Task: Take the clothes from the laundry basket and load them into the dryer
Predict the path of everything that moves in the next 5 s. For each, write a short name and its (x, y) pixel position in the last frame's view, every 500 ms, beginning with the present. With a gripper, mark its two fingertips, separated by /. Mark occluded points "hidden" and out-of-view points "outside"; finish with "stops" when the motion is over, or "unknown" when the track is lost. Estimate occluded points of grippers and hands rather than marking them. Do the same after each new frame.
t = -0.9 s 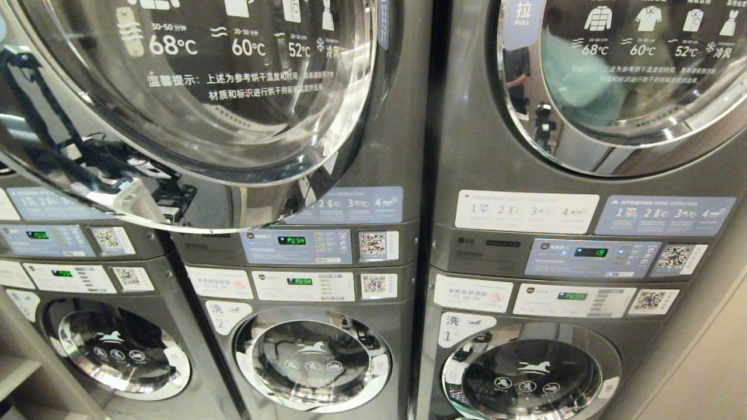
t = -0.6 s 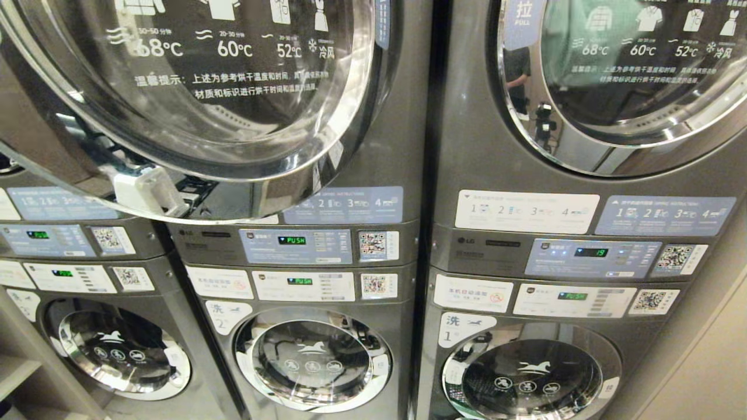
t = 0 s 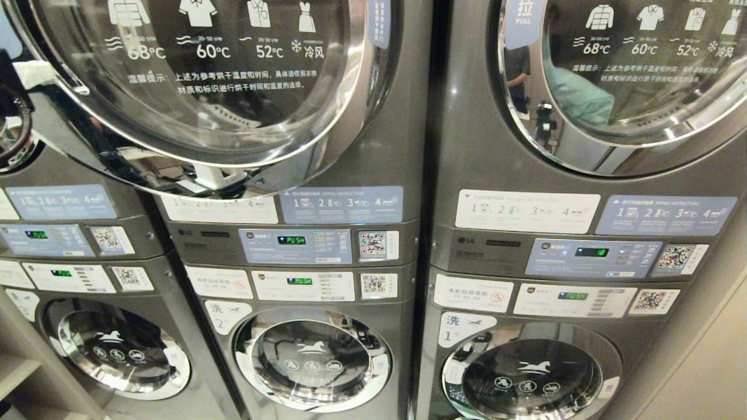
round chrome-rimmed dryer door: (173, 18) (192, 18) (219, 18) (231, 19) (237, 21) (240, 22) (243, 24) (245, 25) (246, 26) (240, 20) (241, 22)
left gripper: outside (10, 50)/(5, 45) (69, 49)/(57, 43) (107, 75)/(97, 71) (130, 86)/(120, 82) (141, 92)/(131, 88) (150, 98)/(141, 93) (159, 101)/(150, 96) (167, 102)/(158, 99) (131, 78)/(121, 73) (102, 175)/(95, 166)

